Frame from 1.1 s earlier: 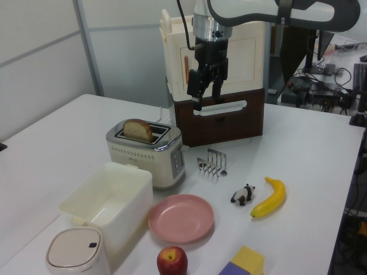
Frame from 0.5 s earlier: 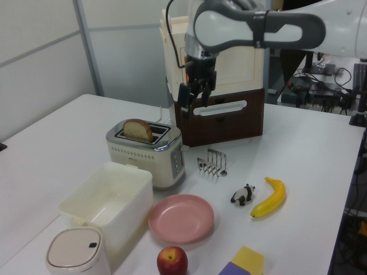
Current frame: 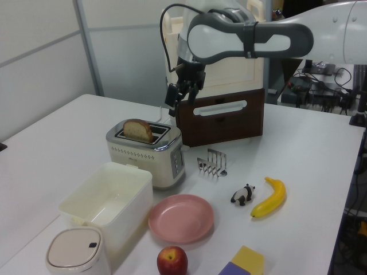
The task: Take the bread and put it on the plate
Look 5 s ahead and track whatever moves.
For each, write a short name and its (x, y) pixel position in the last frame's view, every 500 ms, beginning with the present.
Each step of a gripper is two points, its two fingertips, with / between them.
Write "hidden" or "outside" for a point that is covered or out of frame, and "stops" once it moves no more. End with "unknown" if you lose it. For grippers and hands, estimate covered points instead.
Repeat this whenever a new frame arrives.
slice of bread: (139, 139) (139, 139) (139, 139) (139, 139) (139, 139) (139, 139) (139, 139) (138, 133) (136, 115) (135, 90) (153, 99)
gripper: (190, 104)/(173, 115) (171, 110)/(154, 123) (164, 108)/(149, 122) (159, 113)/(145, 129) (150, 115)/(137, 133) (145, 122)/(137, 133) (141, 126)/(139, 128) (140, 121)/(139, 123) (139, 100)/(137, 102) (137, 73)/(135, 75) (155, 83)/(153, 85)

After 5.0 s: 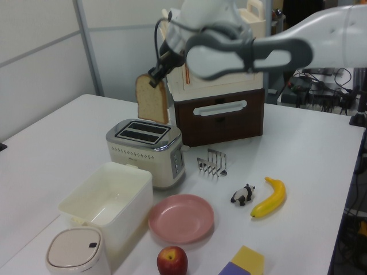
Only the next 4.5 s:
slice of bread: (152, 99) (181, 105) (182, 147) (186, 161) (191, 174) (192, 175) (192, 188) (192, 194) stops
gripper: (154, 83)/(152, 85) (181, 84)/(179, 86) (179, 129)/(177, 131) (181, 143)/(179, 145) (184, 158)/(183, 160) (184, 159)/(183, 162) (186, 152)/(181, 167) (187, 149)/(180, 168) (191, 144)/(182, 164) (210, 113)/(198, 131)

